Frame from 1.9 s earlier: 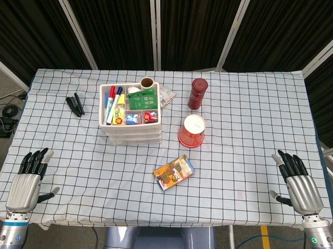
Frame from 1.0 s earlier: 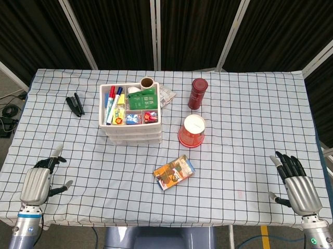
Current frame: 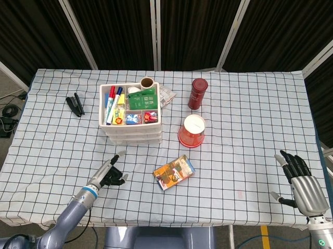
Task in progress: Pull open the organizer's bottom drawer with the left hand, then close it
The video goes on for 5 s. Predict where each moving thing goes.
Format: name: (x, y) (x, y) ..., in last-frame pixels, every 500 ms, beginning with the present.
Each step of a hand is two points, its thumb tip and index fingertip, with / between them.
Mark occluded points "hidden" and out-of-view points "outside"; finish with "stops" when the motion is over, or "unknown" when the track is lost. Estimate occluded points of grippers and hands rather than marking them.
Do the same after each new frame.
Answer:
clear plastic bottom drawer: (137, 140) (137, 140) (137, 140) (137, 140) (137, 140) (137, 140) (137, 140) (138, 140) (140, 143) (140, 146) (139, 147)
left robot hand: (127, 175)/(125, 151) (141, 170)/(138, 149) (144, 164)/(138, 146) (144, 162)/(138, 145) (145, 161)/(139, 144) (146, 160)/(140, 143) (147, 160)/(141, 143) (148, 160)/(142, 143) (149, 166)/(144, 149) (144, 176)/(143, 157) (131, 174)/(131, 155)

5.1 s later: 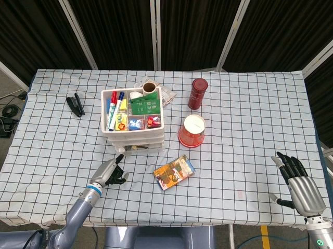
clear plastic bottom drawer: (139, 147) (139, 147) (139, 147) (139, 154) (136, 161) stops
black and white staple remover: (142, 146) (142, 146) (142, 146) (142, 155) (138, 165) stops
left robot hand: (128, 173)/(127, 154) (114, 166)/(117, 145) (118, 165)/(121, 148) (118, 167)/(121, 159) (113, 173)/(116, 165) (116, 173)/(119, 154) (123, 165)/(124, 152) (132, 161)/(131, 152) (137, 162)/(135, 154) (141, 164)/(139, 156) (142, 165)/(140, 157)

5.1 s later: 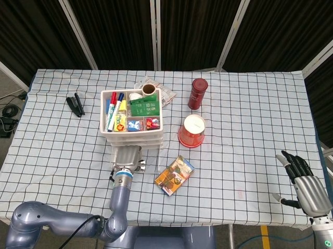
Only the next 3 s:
black and white staple remover: (138, 165) (138, 165) (138, 165) (138, 165) (137, 163) (130, 160) (98, 154)
left robot hand: (143, 165)/(140, 158) (144, 165)/(142, 159) (144, 165)/(144, 159) (143, 165)/(144, 159) (142, 163)/(143, 158) (135, 162)/(135, 155) (101, 158)/(102, 149)

